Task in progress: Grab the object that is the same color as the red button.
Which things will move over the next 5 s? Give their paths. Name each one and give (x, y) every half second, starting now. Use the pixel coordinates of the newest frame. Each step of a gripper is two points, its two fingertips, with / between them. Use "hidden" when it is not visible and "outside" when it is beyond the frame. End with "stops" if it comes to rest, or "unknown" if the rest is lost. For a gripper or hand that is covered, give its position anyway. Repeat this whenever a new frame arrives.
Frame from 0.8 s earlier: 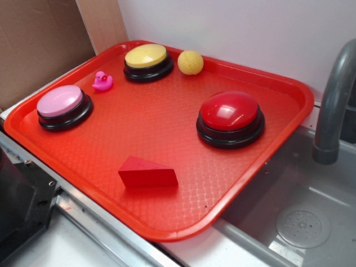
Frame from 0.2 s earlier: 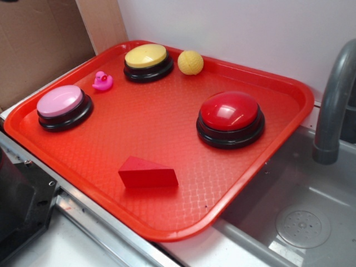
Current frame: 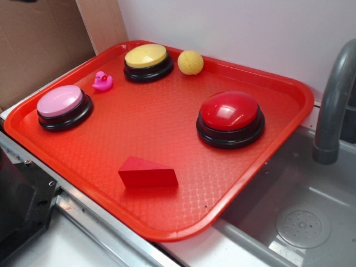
red triangular block: (147, 173) (147, 173) (147, 173) (147, 173) (147, 173) (147, 173) (147, 173) (147, 173) (147, 173) (151, 173) (118, 132)
robot's right gripper: outside outside/(84, 0) (129, 16)/(144, 32) (186, 48)/(181, 85) (205, 95)/(175, 133) (172, 135)/(129, 166) (121, 136)/(87, 168) (135, 156)/(114, 188) (145, 168)/(126, 200) (150, 173)/(141, 198) (100, 131)/(102, 150)

